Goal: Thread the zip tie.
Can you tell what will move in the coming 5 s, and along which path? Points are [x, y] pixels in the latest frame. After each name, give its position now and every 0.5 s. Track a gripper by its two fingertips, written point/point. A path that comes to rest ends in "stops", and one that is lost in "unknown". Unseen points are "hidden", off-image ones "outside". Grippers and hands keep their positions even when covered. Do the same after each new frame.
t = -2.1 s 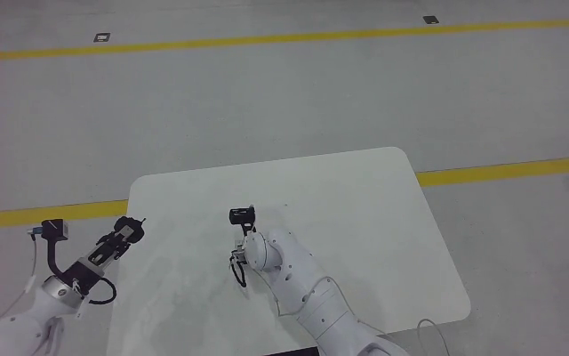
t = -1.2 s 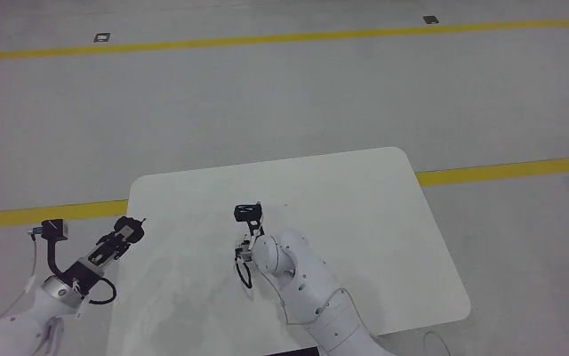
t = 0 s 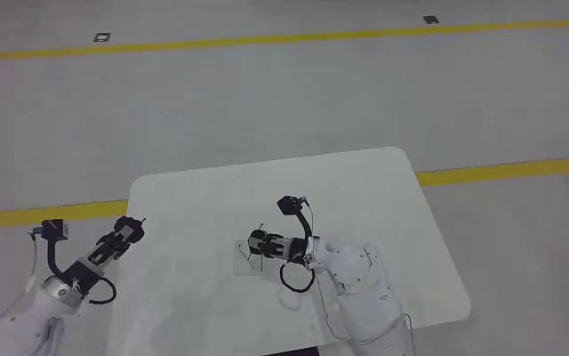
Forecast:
black zip tie: [132, 231] [132, 231] [132, 231] [166, 240] [179, 246] [199, 244] [206, 242] [205, 240] [207, 240] [210, 240] [212, 239]
black zip tie: [255, 241] [283, 231] [285, 228] [269, 212] [252, 210] [241, 210] stops
left gripper: [139, 223]/[140, 226] [139, 223]/[140, 226] [139, 223]/[140, 226] [174, 234]/[176, 237] [187, 239]/[188, 242] [206, 238]/[208, 241] [214, 235]/[216, 238] [213, 234]/[215, 237] [215, 234]/[216, 236] stops
right gripper: [248, 242]/[249, 239] [275, 232]/[276, 230] [276, 229]/[277, 226] [261, 211]/[262, 208] [244, 210]/[244, 207] [233, 210]/[234, 207] stops

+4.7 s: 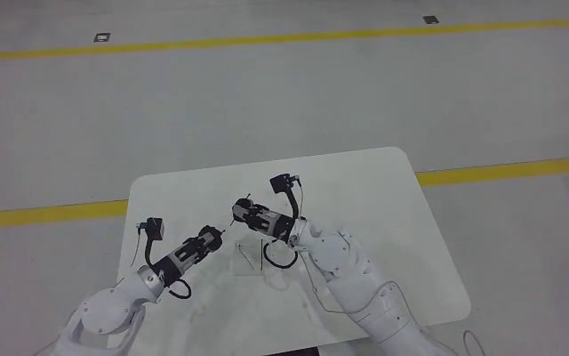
black zip tie: [240, 209] [235, 213] [232, 214] [233, 214] [235, 214] [234, 214] [233, 215] [232, 216] [231, 217] stops
right gripper: [232, 208]/[234, 206] [228, 211]/[229, 208] [224, 212]/[226, 209] [225, 213]/[227, 210] [227, 212]/[229, 209] [226, 213]/[227, 210] [225, 214]/[227, 211] [224, 215]/[226, 212] [224, 216]/[225, 213] stops

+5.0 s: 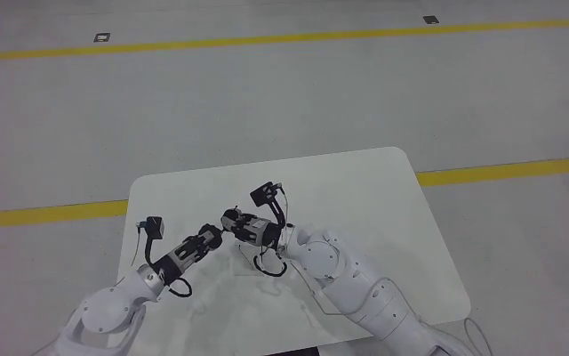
black zip tie: [212, 238] [215, 239] [218, 241] [218, 239] [215, 232] [212, 225] stops
black zip tie: [229, 220] [231, 222] [233, 225] [233, 223] [229, 215] [223, 206] stops
right gripper: [221, 219]/[223, 216] [228, 225]/[240, 213] [234, 231]/[257, 209] [240, 234]/[271, 206] [249, 237]/[280, 205] [264, 247]/[296, 209] [264, 247]/[296, 209] [257, 252]/[288, 209] [243, 250]/[277, 205] [238, 242]/[273, 198] [234, 237]/[263, 199]

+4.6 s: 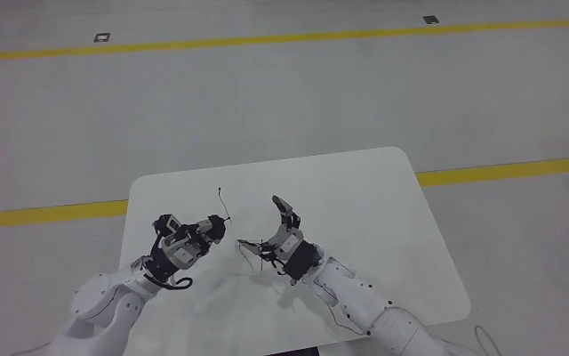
black zip tie: [225, 206] [225, 206] [225, 206] [225, 206] [225, 206] [227, 208] [229, 212] [233, 217] [233, 221] [235, 222] [235, 217]
right gripper: [237, 240]/[273, 197] [233, 236]/[261, 200] [228, 232]/[248, 204] [224, 228]/[237, 208] [225, 222]/[229, 216] [227, 220]/[229, 217] [229, 220]/[230, 217] [231, 221]/[232, 219] [232, 224]/[233, 221] [231, 226]/[235, 221] [236, 230]/[253, 209]

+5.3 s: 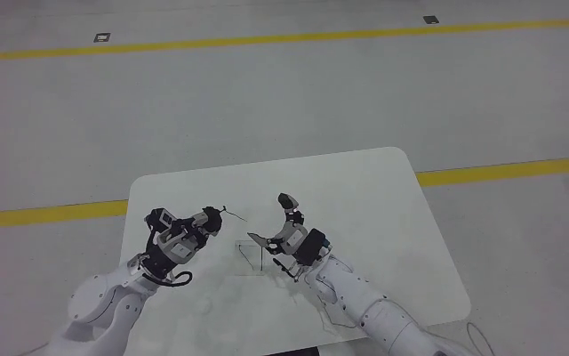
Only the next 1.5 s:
right gripper: [247, 233]/[280, 195] [270, 225]/[301, 192] [292, 217]/[322, 189] [306, 212]/[335, 188]

